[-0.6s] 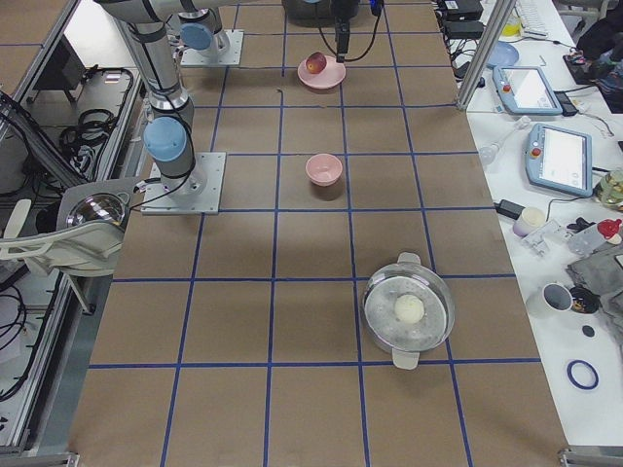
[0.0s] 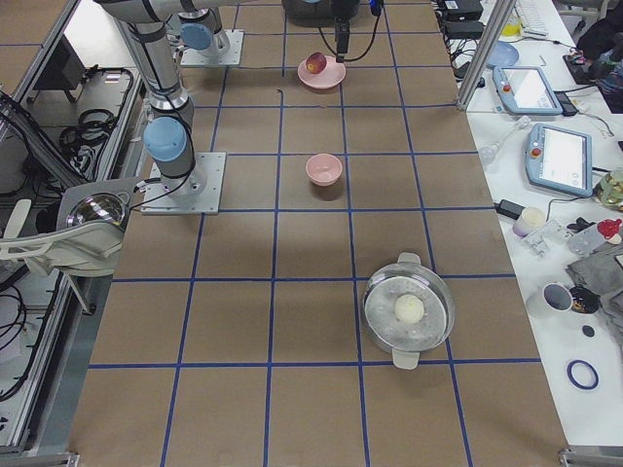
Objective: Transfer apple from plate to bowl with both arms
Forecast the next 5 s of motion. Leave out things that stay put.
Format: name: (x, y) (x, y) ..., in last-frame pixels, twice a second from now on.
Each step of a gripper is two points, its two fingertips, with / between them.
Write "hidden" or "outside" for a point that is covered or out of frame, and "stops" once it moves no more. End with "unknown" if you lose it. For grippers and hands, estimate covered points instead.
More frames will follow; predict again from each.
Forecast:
pink bowl: (324, 169) (324, 169) (324, 169) (324, 169) (324, 169) (324, 169) (324, 169) (324, 169) (324, 167) (325, 157) (326, 148)
right gripper: (340, 62)/(342, 56) (340, 62)/(342, 56) (340, 62)/(342, 56) (340, 62)/(342, 56) (340, 62)/(342, 56) (339, 81)/(342, 75) (336, 108)/(339, 101) (326, 155)/(330, 146) (320, 186)/(324, 177) (325, 175)/(327, 168) (329, 164)/(330, 160)

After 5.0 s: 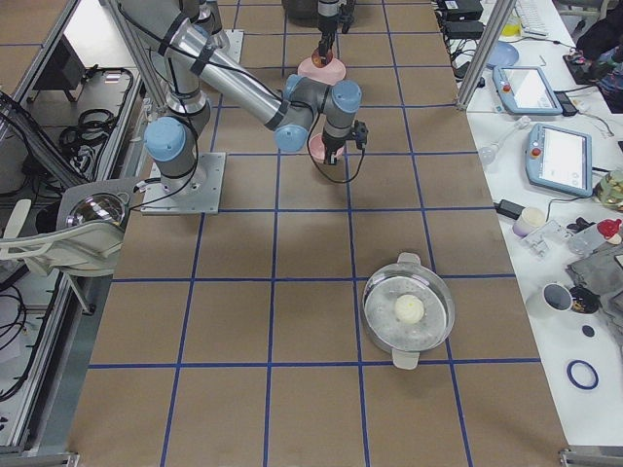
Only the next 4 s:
red apple: (321, 56) hidden hidden (323, 74) (321, 91) (320, 108) (320, 113) (320, 117) (320, 121)
pink bowl: (326, 148) (322, 132) (319, 121) stops
left gripper: (321, 61)/(324, 54) (326, 61)/(328, 53) (329, 64)/(329, 57) (327, 79)/(323, 71) (328, 95)/(322, 87) (328, 111)/(320, 103) outside outside outside
right gripper: (329, 164)/(330, 160) (326, 148)/(327, 142) (326, 130)/(328, 123) (335, 108)/(337, 101) (337, 88)/(339, 81) (338, 67)/(340, 61) stops

